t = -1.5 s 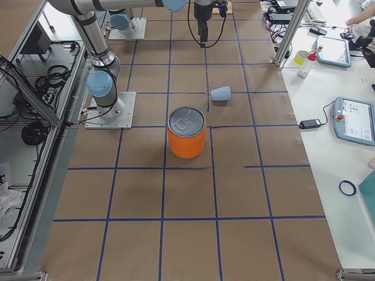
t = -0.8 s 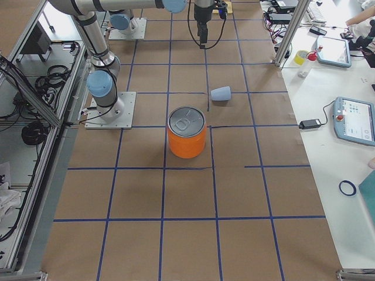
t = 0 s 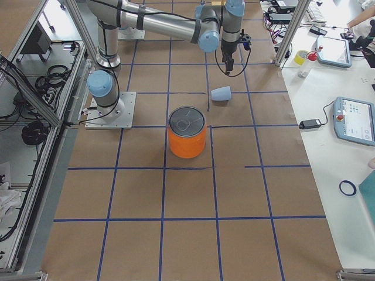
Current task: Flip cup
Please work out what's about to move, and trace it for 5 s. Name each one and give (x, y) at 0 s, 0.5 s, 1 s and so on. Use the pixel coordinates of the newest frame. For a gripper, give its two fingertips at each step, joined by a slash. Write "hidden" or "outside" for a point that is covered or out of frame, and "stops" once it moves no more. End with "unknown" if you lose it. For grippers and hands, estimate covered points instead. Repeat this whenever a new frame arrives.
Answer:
light blue cup: (221, 94) (221, 94) (221, 94) (221, 94) (221, 93) (220, 93) (218, 73) (216, 58) (214, 55) (212, 53) (212, 53)
left gripper: (228, 75)/(227, 70) (227, 84)/(226, 78) (226, 94)/(225, 87) (225, 98)/(224, 91) (225, 99)/(225, 92) (226, 99)/(225, 93) (226, 75)/(223, 71) (225, 57)/(220, 54) (222, 53)/(215, 50) (219, 49)/(211, 47) (220, 47)/(210, 45)

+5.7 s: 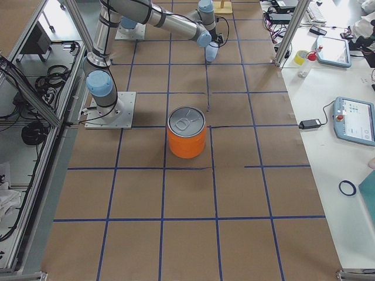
light blue cup: (212, 52) (212, 52) (212, 52) (212, 52) (212, 52) (212, 52) (212, 52) (212, 52) (213, 51) (215, 49) (221, 36)
left gripper: (221, 45)/(210, 43) (221, 44)/(209, 41) (222, 43)/(209, 39) (222, 42)/(209, 37) (208, 41)/(201, 34) (203, 45)/(202, 40) stops
right gripper: outside outside outside outside (217, 18)/(217, 14) (218, 31)/(217, 28) (216, 40)/(215, 36) (215, 45)/(214, 42) (217, 45)/(216, 42) (219, 43)/(218, 41) (225, 32)/(224, 30)

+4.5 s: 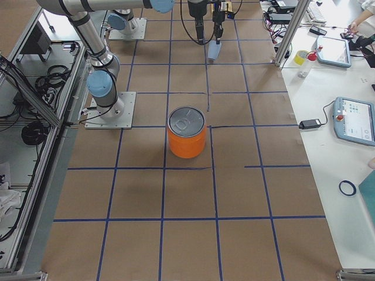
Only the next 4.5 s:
light blue cup: (214, 50) (221, 37) (226, 26) (229, 19) (227, 21) (226, 23) stops
left gripper: (201, 44)/(200, 40) (201, 44)/(201, 40) (202, 44)/(201, 40) (202, 45)/(202, 40) (202, 45)/(202, 41) (203, 46)/(202, 42) (203, 47)/(203, 42) (208, 46)/(207, 41) (211, 45)/(210, 41) (211, 44)/(211, 39)
right gripper: (218, 44)/(217, 42) (224, 33)/(223, 31) (230, 23)/(228, 21) (232, 17)/(231, 15) (231, 20)/(230, 17) (229, 22)/(229, 19) (228, 22)/(228, 20) (228, 16)/(227, 13) (227, 11)/(227, 8) outside

